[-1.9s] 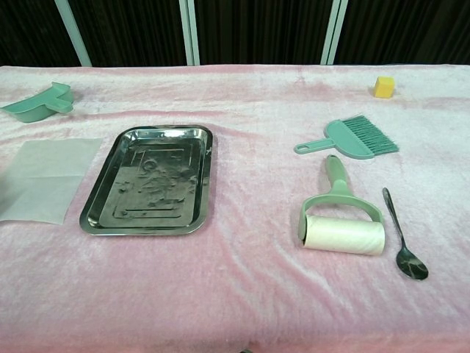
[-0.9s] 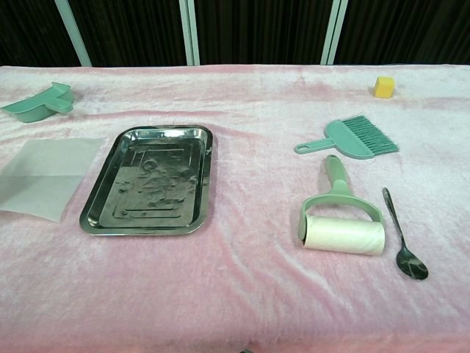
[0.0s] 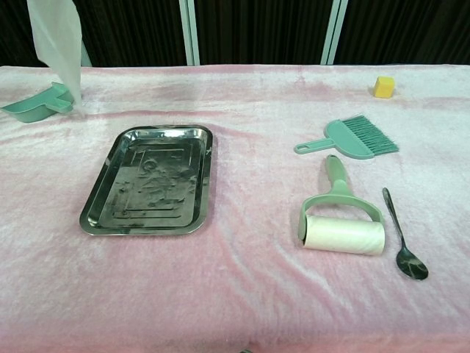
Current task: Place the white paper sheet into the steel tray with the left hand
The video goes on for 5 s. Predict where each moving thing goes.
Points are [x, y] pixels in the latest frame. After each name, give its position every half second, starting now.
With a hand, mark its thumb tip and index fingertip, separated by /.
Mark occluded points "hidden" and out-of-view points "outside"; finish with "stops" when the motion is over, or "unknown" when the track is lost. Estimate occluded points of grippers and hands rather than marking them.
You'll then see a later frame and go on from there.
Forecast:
white paper sheet: [56, 31] [115, 62] [152, 130] [155, 159] [160, 161] [161, 165] [160, 171] [161, 171] [163, 169] [166, 170] [165, 177]
left robot hand: outside outside [79, 114]/[76, 110] [91, 167]/[88, 163] [101, 182]/[98, 178] [100, 187]/[96, 182] [97, 192]/[94, 188] [101, 195]/[97, 192] [102, 199]/[101, 193] [95, 200]/[104, 189] [99, 187]/[119, 161]

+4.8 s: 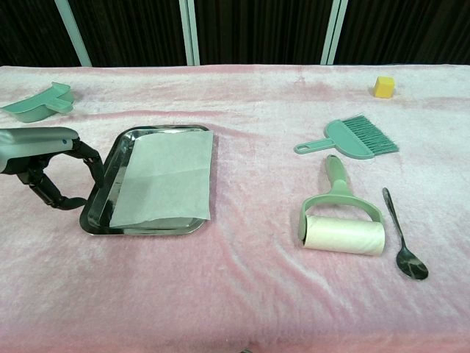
white paper sheet: [165, 177] [165, 177] [165, 177] [165, 178] [165, 180] [161, 180] [158, 179] [158, 182] [156, 180] stops
left robot hand: [87, 201]/[101, 187] [118, 165]/[148, 123] [144, 184]/[172, 146] [155, 191]/[176, 160] [153, 200]/[174, 170] [145, 204]/[168, 174] [141, 204]/[164, 174] [141, 207]/[165, 177] [140, 206]/[164, 176] [138, 187]/[166, 154] [90, 138]/[118, 96]

